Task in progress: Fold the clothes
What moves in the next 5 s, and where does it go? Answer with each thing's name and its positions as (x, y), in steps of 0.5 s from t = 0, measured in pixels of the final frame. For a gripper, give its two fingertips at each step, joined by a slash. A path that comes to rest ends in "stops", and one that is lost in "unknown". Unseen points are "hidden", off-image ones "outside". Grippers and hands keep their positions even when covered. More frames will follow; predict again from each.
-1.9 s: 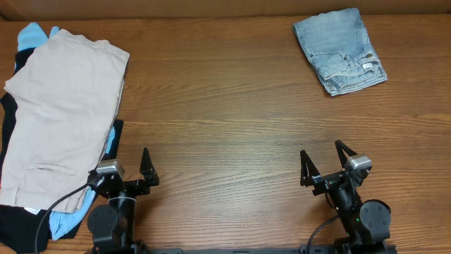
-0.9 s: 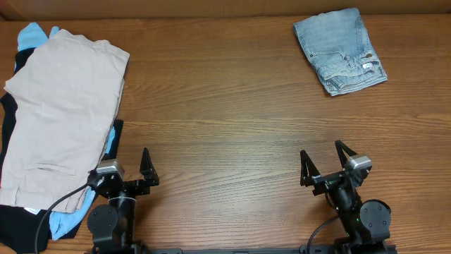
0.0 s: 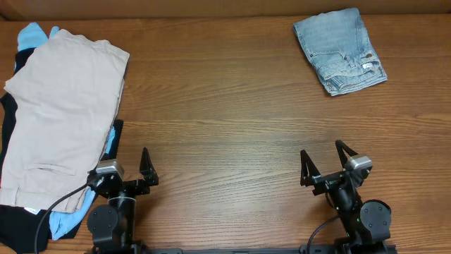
beige shorts: (62, 120) (62, 120) (62, 120) (62, 120) (63, 120) (69, 122) (75, 123) (159, 125) (193, 128) (200, 128) (200, 128)
robot's left gripper: (109, 155)/(144, 149) (109, 152)/(146, 148) (99, 131)/(139, 125) (94, 123)/(132, 118) (89, 122)/(121, 123) (100, 120)/(106, 120) (114, 100)/(114, 100) (240, 91)/(240, 91) (262, 87)/(291, 99) (181, 53)/(214, 55) (156, 48)/(189, 50)
robot's right gripper: (303, 151)/(336, 141) (303, 150)/(337, 139) (306, 129)/(342, 120) (281, 109)/(311, 109) (273, 115)/(296, 116) (274, 111)/(295, 112) (280, 105)/(295, 106) (333, 88)/(350, 94) (352, 92)/(375, 102) (285, 128)/(307, 131) (261, 177)/(279, 179)

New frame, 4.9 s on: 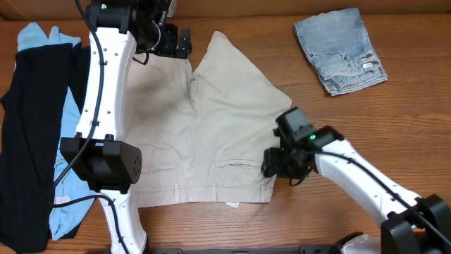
beige shorts: (200, 128) (200, 128) (204, 129) (235, 128) (254, 127) (254, 127) (254, 128) (214, 133) (209, 135) (209, 135) (219, 120)
robot's left gripper: (156, 48)/(190, 50) (155, 50)/(189, 53) (153, 52)/(187, 55) (155, 51)/(188, 55) (183, 64)/(208, 79) (231, 46)/(251, 70) (223, 75)/(245, 93) (157, 105)/(187, 106) (157, 90)/(184, 83) (154, 36)/(184, 35) (144, 46)/(176, 49)
robot's right gripper: (263, 172)/(281, 173) (256, 186)/(274, 188) (270, 188)/(271, 188) (331, 148)/(332, 148) (345, 108)/(365, 124) (320, 111)/(342, 123) (324, 114)/(346, 126) (315, 110)/(337, 119) (278, 121)/(300, 127) (245, 168)/(268, 163) (258, 140)/(280, 142)

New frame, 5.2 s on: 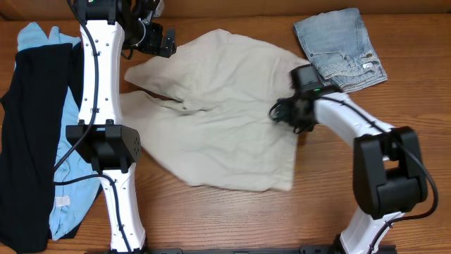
beige shorts: (223, 114) (235, 113) stops
robot's left gripper: (143, 46)/(175, 50) (136, 52)/(170, 54) (103, 83)/(146, 75) (141, 166)/(162, 156) (145, 182)/(159, 172) (145, 152)/(156, 143) (155, 140)/(155, 140) (143, 155)/(143, 154) (138, 141)/(138, 141) (137, 133)/(137, 133) (133, 137)/(133, 137)
robot's right gripper: (279, 115)/(300, 121) (302, 90)/(329, 99) (321, 116)/(353, 127) (307, 119)/(336, 130) (307, 119)/(336, 130) (307, 118)/(337, 130) (308, 117)/(339, 128) (307, 138)/(332, 149) (288, 178)/(307, 190) (295, 180)/(311, 192) (309, 185)/(310, 186)

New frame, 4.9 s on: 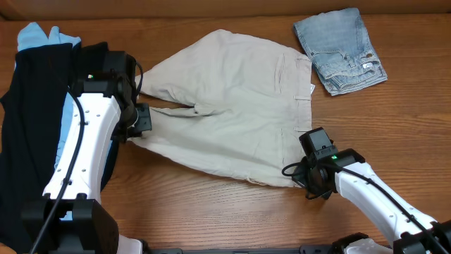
beige shorts: (234, 110) (236, 127) (233, 142) (237, 135) (240, 131) (240, 131) (240, 131) (240, 131) (231, 128) (207, 130) (207, 130)
robot's left gripper: (135, 135)/(135, 135) (118, 132)/(118, 132) (104, 141)/(104, 141) (134, 86)/(134, 86) (145, 66)/(175, 62) (125, 84)/(157, 82) (137, 101)/(163, 106) (160, 105)/(178, 111) (155, 114)/(155, 114) (135, 124)/(135, 124) (135, 124)/(135, 124)
robot's right gripper: (305, 183)/(306, 183) (332, 159)/(333, 159) (335, 171)/(336, 171) (330, 143)/(331, 143) (312, 122)/(325, 128) (295, 114)/(328, 123) (292, 118)/(324, 126) (291, 118)/(323, 126) (292, 113)/(320, 121) (283, 126)/(308, 134) (276, 132)/(293, 139)

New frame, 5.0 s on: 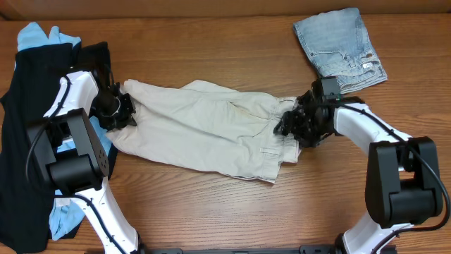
beige shorts: (207, 130) (198, 130) (204, 124) (209, 117) (211, 113) (207, 113) (203, 113) stops
robot's left gripper: (135, 124)/(135, 124) (135, 124)/(135, 124) (160, 126)/(160, 126) (171, 126)/(171, 126) (172, 125)/(172, 125) (172, 125)/(172, 125) (163, 128)/(172, 125) (108, 115)/(138, 101) (107, 103)/(136, 91) (142, 109)/(168, 96) (153, 121)/(176, 106)
robot's right gripper: (276, 132)/(293, 139) (268, 142)/(268, 142) (315, 114)/(315, 114) (274, 90)/(275, 91) (211, 91)/(211, 91) (185, 98)/(185, 98) (163, 108)/(188, 111) (203, 98)/(214, 99) (178, 131)/(178, 131) (215, 99)/(235, 105) (244, 87)/(265, 94)

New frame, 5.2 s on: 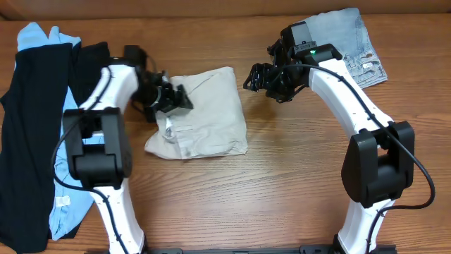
beige shorts: (201, 115) (238, 123) (248, 128) (248, 128) (255, 126) (273, 116) (273, 116) (273, 116) (278, 112) (280, 103) (319, 59)
robot's left gripper: (170, 117)/(193, 106) (213, 119)/(217, 117) (199, 113)/(224, 103) (148, 89)/(173, 75) (143, 90)/(169, 78) (138, 89)/(165, 77) (135, 89)/(163, 78) stops
robot's right gripper: (245, 87)/(267, 93) (258, 88)/(279, 96) (262, 111)/(284, 119) (252, 161)/(278, 161) (267, 146)/(292, 149) (253, 113)/(283, 113) (231, 120)/(261, 113) (231, 121)/(260, 110) (253, 119)/(254, 119) (279, 75)/(281, 74) (349, 24)/(352, 24)

